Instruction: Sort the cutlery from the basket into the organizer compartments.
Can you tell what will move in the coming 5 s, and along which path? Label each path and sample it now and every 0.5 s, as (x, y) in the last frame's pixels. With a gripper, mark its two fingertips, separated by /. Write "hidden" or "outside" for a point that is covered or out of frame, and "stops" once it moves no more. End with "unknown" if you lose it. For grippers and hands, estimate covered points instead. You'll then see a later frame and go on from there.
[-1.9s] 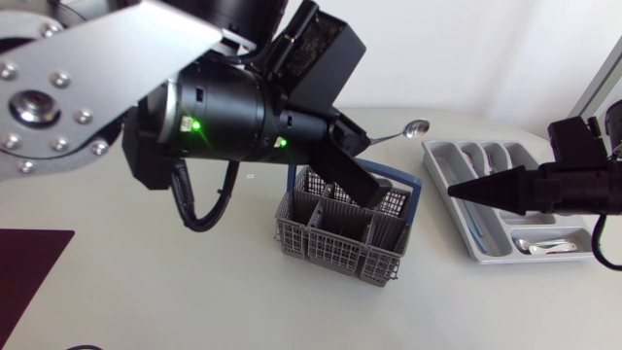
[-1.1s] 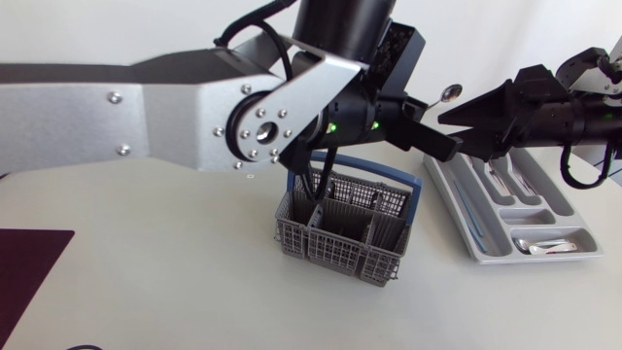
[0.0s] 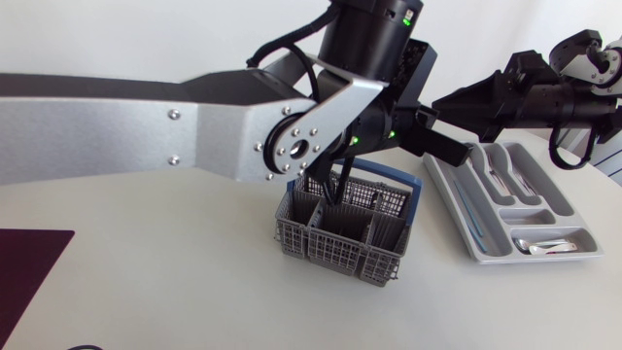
metal spoon: hidden (447, 112) (449, 116) (448, 137) (479, 170) (527, 196) (550, 222) (547, 233) (558, 242) (556, 245) (549, 244)
robot's left gripper: (425, 129)/(425, 129) (426, 133)/(436, 138) (418, 133)/(440, 144) (382, 106)/(403, 115) (311, 90)/(332, 99) (267, 106)/(288, 115) (261, 117)/(283, 127) (266, 122)/(288, 133) (264, 121)/(288, 132) (268, 122)/(291, 133) (265, 116)/(289, 127)
robot's right gripper: (429, 106)/(427, 114) (428, 101)/(428, 104) (426, 103)/(426, 104) (425, 127)/(425, 127) (461, 167)/(461, 167) (511, 198)/(511, 198) (535, 224)/(535, 224) (529, 237)/(529, 237) (548, 248)/(548, 248) (542, 249)/(542, 249) (534, 251)/(535, 246)

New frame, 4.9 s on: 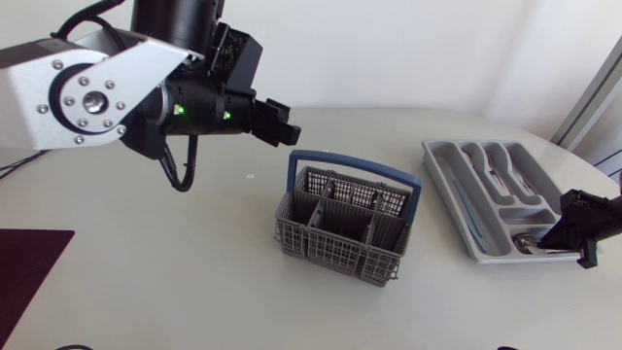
gray cutlery basket with blue handle: (346, 220) (346, 220) (346, 220) (346, 220) (345, 219) (337, 215) (315, 199) (307, 192) stops
robot's left gripper: (265, 117)/(289, 128) (258, 114)/(282, 126) (227, 120)/(253, 131) (224, 157)/(247, 168) (242, 184)/(246, 187) (264, 219)/(264, 219) (252, 216)/(252, 216) (251, 197)/(251, 197) (250, 192)/(250, 192) (245, 190)/(245, 190) (229, 189)/(229, 189)
robot's right gripper: (535, 249)/(535, 248) (538, 251)/(545, 222) (540, 256)/(550, 219) (463, 241)/(479, 206) (425, 226)/(429, 218) (397, 222)/(397, 221) (367, 190)/(367, 190) (360, 180)/(360, 180) (359, 178)/(359, 178) (366, 183)/(366, 183) (391, 178)/(391, 178)

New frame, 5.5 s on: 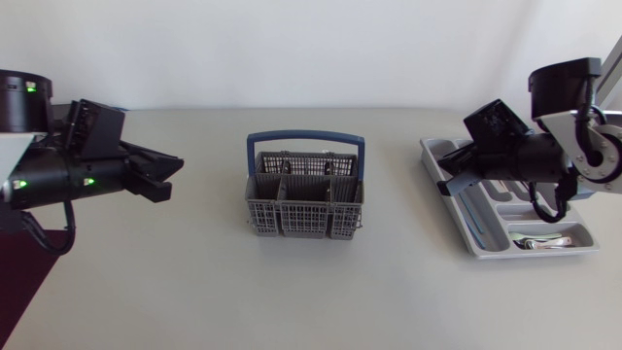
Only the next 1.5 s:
robot's left gripper: (182, 169)/(187, 171) (126, 162)/(165, 179) (70, 165)/(125, 182) (75, 199)/(131, 208)
robot's right gripper: (437, 165)/(443, 162) (450, 185)/(490, 161) (479, 205)/(529, 177) (486, 216)/(542, 195)

